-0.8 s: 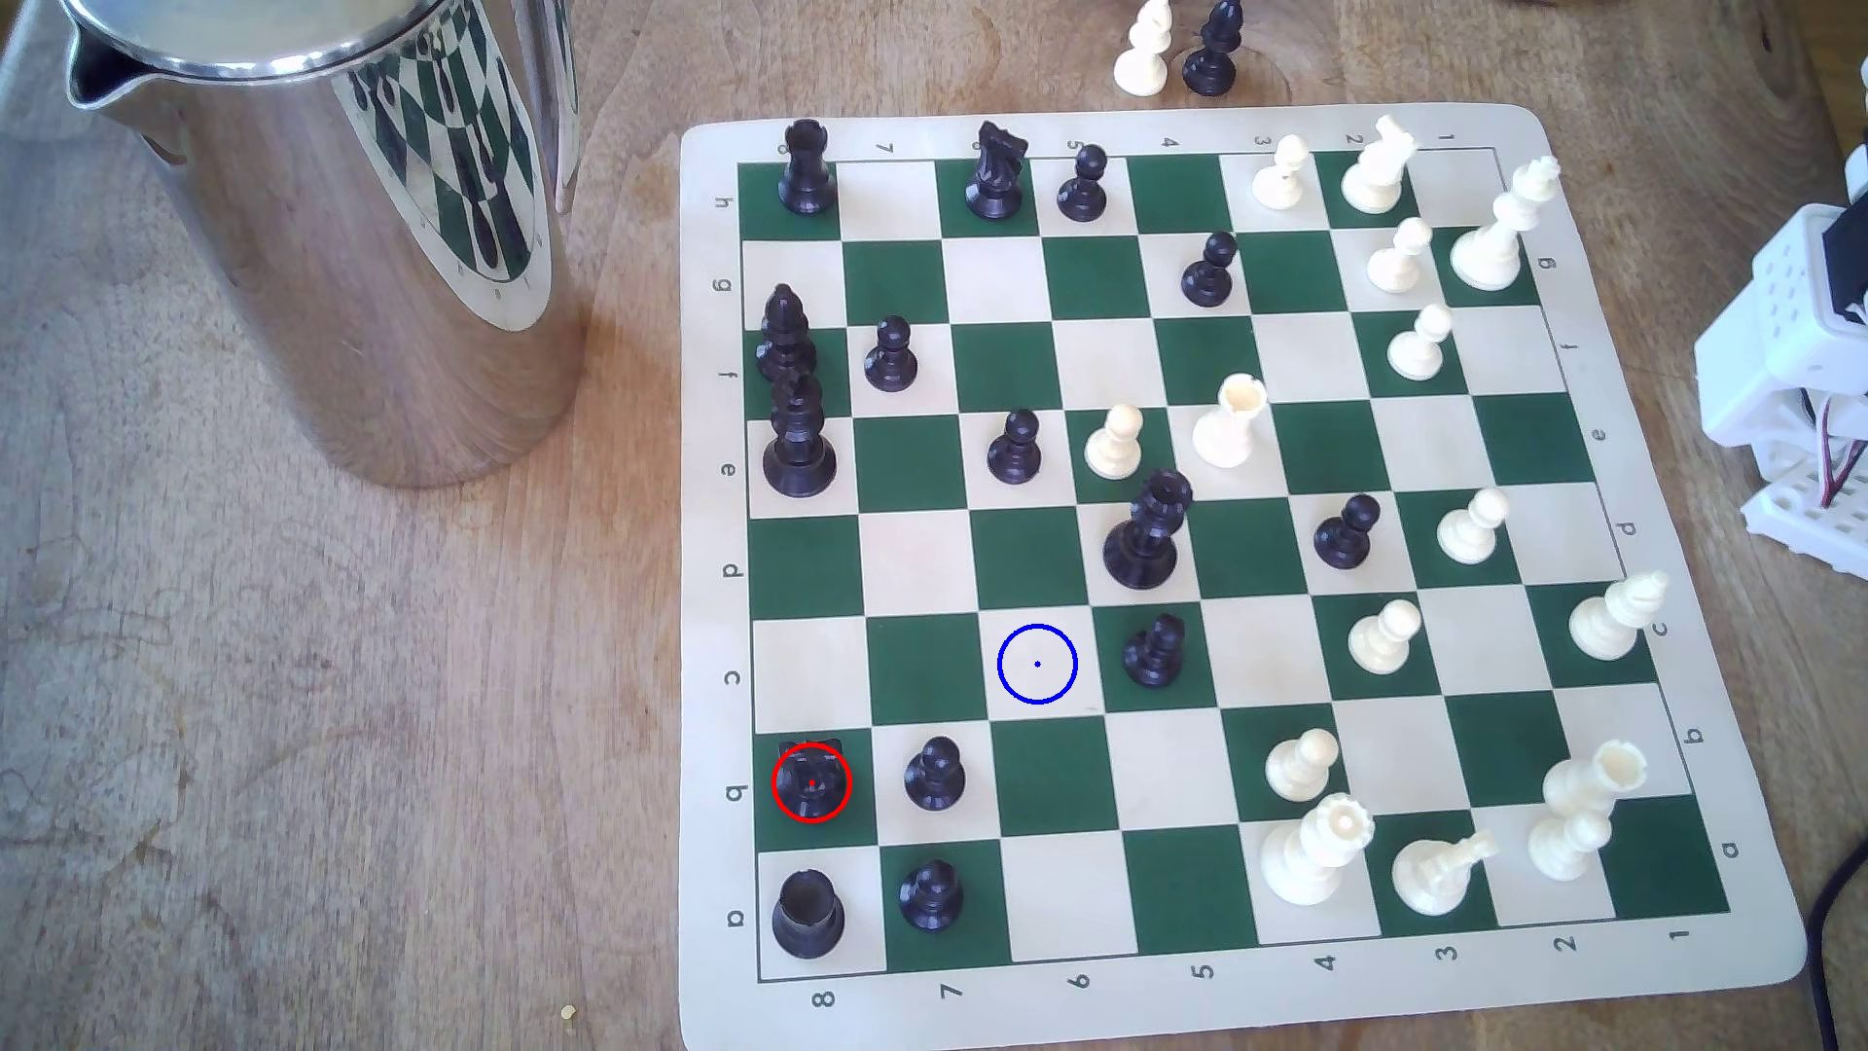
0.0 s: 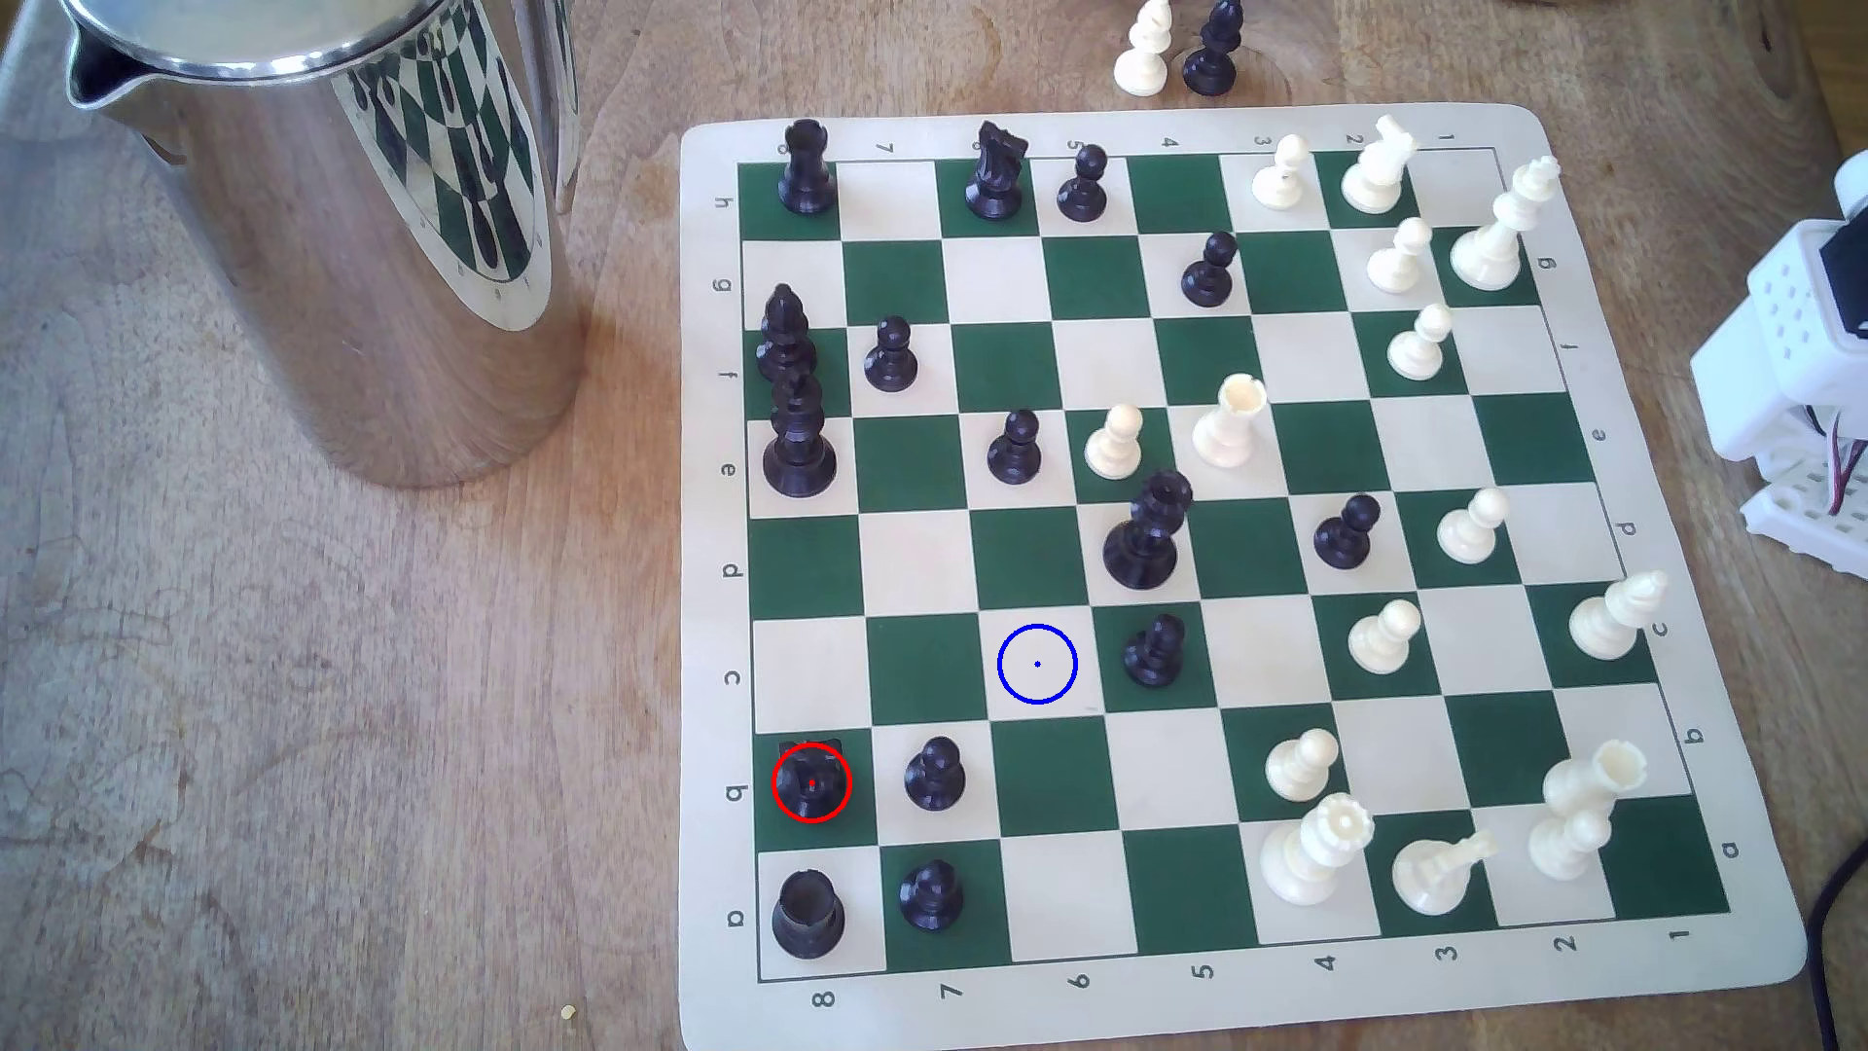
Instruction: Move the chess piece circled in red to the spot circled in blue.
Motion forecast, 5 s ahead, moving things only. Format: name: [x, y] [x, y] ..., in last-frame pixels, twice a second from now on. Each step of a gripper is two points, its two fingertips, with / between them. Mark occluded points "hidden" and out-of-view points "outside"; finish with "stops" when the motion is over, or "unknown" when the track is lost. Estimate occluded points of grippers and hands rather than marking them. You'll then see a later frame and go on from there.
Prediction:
black knight chess piece: [811, 777] [811, 777] [811, 777] [811, 777] [811, 777] [811, 777] [811, 777] [811, 777] [811, 773] [810, 751] [808, 739]
gripper: outside [1562, 152]/[1558, 142] [1238, 446]/[1237, 445] [1038, 620]/[1037, 619] [918, 779]/[909, 743] [858, 793]/[850, 754] [813, 794]/[805, 747] [785, 757]/[779, 712] [789, 760]/[783, 715] [804, 774]/[799, 741] [804, 773]/[800, 746]

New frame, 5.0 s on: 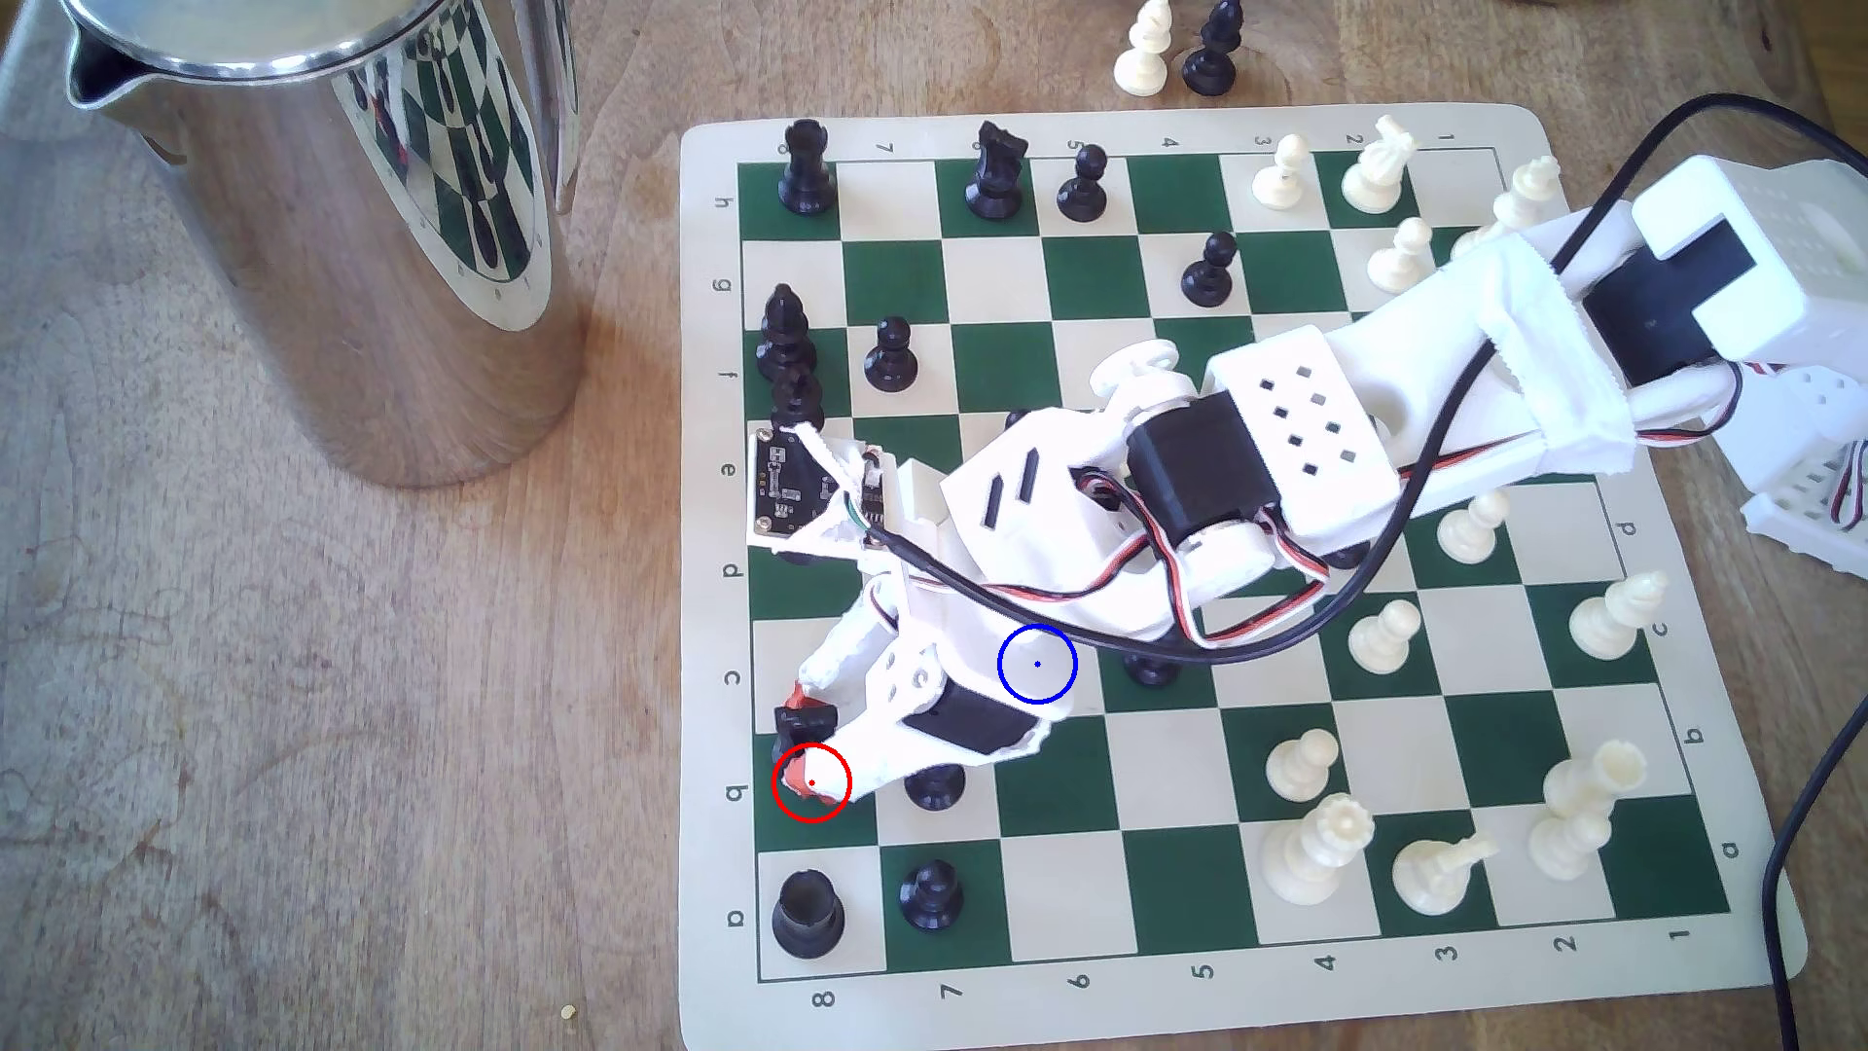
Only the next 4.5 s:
black knight chess piece: [808, 739] [774, 601] [972, 528] [1022, 575] [1060, 613] [1051, 614] [1050, 628] [1041, 657] [1036, 674] [1036, 674]
gripper: [804, 773]/[800, 746] [767, 629]/[765, 600] [964, 560]/[959, 532] [1026, 574]/[1022, 548] [1050, 653]/[1045, 627] [1038, 652]/[1034, 626] [1033, 661]/[1028, 635] [1032, 682]/[1027, 656] [1027, 688]/[1016, 631] [1034, 655]/[1023, 594]

